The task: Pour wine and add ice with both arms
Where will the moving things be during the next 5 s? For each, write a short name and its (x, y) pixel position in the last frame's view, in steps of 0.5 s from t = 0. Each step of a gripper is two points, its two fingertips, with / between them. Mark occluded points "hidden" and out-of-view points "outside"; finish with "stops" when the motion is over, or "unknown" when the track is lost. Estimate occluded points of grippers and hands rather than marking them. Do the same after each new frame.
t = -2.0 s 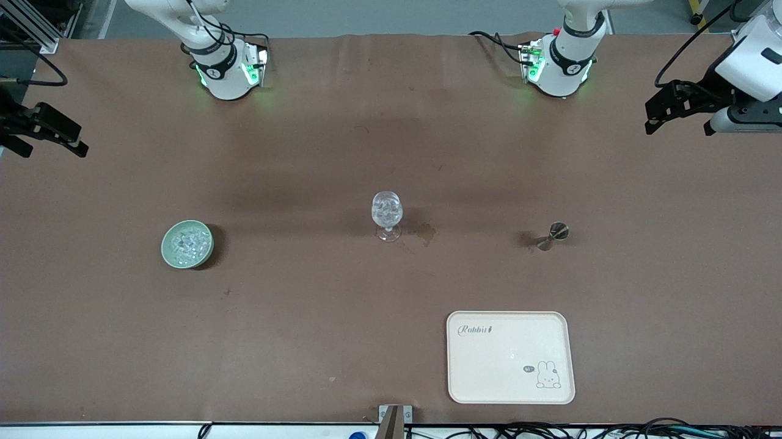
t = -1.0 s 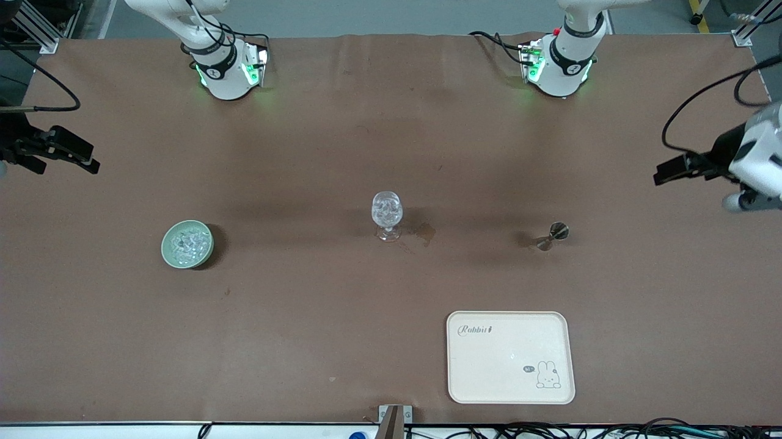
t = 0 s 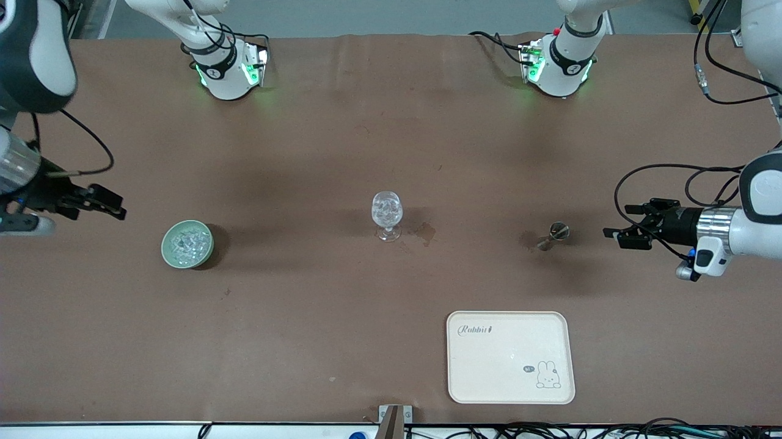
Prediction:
metal jigger: (553, 237) (553, 237) (553, 237) (553, 237) (553, 237) (553, 237) (553, 237) (553, 237) (553, 237) (547, 237) (538, 236)
clear ice cube: (186, 245) (186, 245) (186, 245) (186, 245) (186, 245) (186, 245) (186, 245) (186, 245) (178, 245) (139, 234) (94, 210)
robot's left gripper: (605, 232)/(624, 211) (597, 245)/(607, 217) (586, 252)/(590, 222) (573, 258)/(574, 228) (564, 256)/(565, 226) (557, 253)/(558, 225) (549, 251)/(550, 227) (548, 248)/(549, 229) (547, 245)/(548, 231) (546, 241)/(546, 235) (534, 241)/(534, 234)
robot's right gripper: (79, 217)/(123, 217) (128, 238)/(164, 239) (155, 247)/(187, 247) (169, 245)/(192, 246) (175, 244)/(196, 245) (178, 243)/(197, 243) (181, 242)/(196, 243) (183, 242)/(194, 242) (173, 245)/(184, 245) (133, 236)/(145, 237) (89, 207)/(104, 207)

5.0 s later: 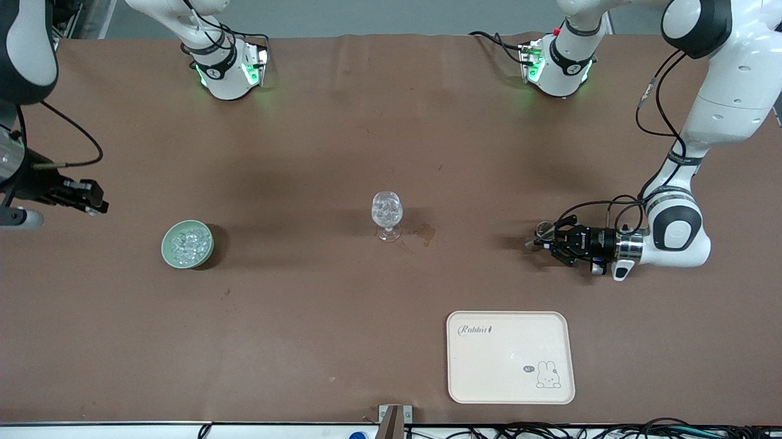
metal jigger: (539, 237) (515, 230) (469, 218) (445, 208) (422, 198) (407, 192) (400, 192) (400, 193) (402, 195) (407, 195) (412, 196)
clear ice cube: (94, 211) (94, 181) (59, 156) (58, 157) (58, 159) (59, 160) (59, 160) (62, 162) (72, 168) (71, 171) (70, 174)
robot's left gripper: (534, 241)/(535, 234) (511, 236)/(512, 229) (464, 226)/(465, 218) (428, 206)/(429, 198) (421, 203)/(422, 195) (414, 198)/(414, 190) stops
robot's right gripper: (90, 209)/(105, 209) (92, 176)/(108, 175) (57, 153)/(74, 152) (52, 153)/(69, 153) (56, 156)/(73, 156) (56, 156)/(73, 156) (56, 157)/(74, 156) (59, 158)/(76, 157) (70, 166)/(87, 165) (70, 167)/(87, 166) (66, 172)/(83, 172)

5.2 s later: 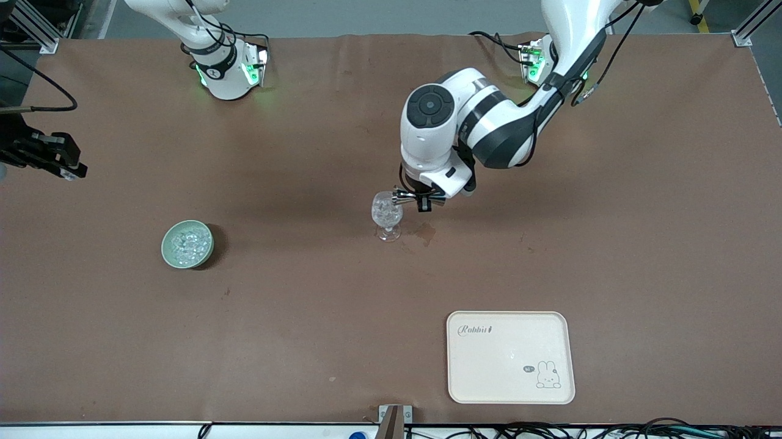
metal jigger: (414, 196) (415, 198) (419, 198) (420, 198) (421, 198) (419, 213) (452, 276) (508, 332) (532, 353) (544, 361) (540, 355)
clear ice cube: (70, 176) (71, 178) (71, 178) (71, 178) (71, 178) (71, 178) (99, 190) (205, 209) (305, 213) (390, 213) (391, 209)
robot's left gripper: (421, 201)/(420, 193) (418, 201)/(418, 193) (422, 200)/(421, 192) (423, 201)/(422, 193) (422, 202)/(422, 195) (420, 217)/(419, 209) (462, 278)/(458, 268) (509, 340)/(504, 331) (540, 367)/(535, 359) stops
robot's right gripper: (67, 173)/(84, 172) (68, 175)/(85, 174) (68, 175)/(85, 175) (68, 175)/(85, 175) (69, 175)/(86, 175) (69, 175)/(86, 175) (93, 187)/(109, 186) (196, 210)/(211, 210) (314, 215)/(327, 216) (369, 208)/(382, 210) (377, 203)/(390, 204)

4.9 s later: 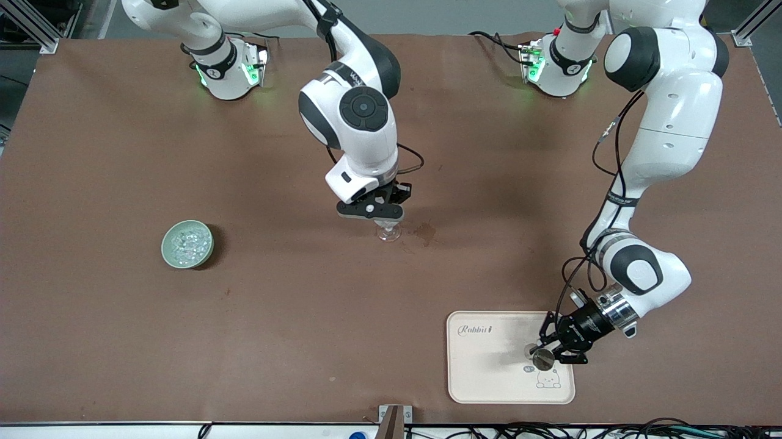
metal jigger: (540, 356) (539, 353) (539, 346) stops
robot's left gripper: (537, 362)/(531, 355) (537, 359)/(532, 352) (536, 353)/(531, 346) (535, 353)/(526, 339) (555, 359)/(537, 325) (597, 330)/(591, 292) (603, 301)/(615, 265) (605, 259)/(638, 233) (651, 202)/(701, 190) (660, 142)/(713, 140) (643, 136)/(695, 132)
robot's right gripper: (375, 205)/(388, 206) (382, 199)/(395, 200) (381, 201)/(393, 202) (377, 204)/(398, 205) (370, 205)/(402, 207) (317, 221)/(354, 226) (201, 236)/(243, 240) (83, 233)/(127, 238) (50, 170)/(94, 174) (31, 150)/(79, 152) (32, 158)/(82, 157)

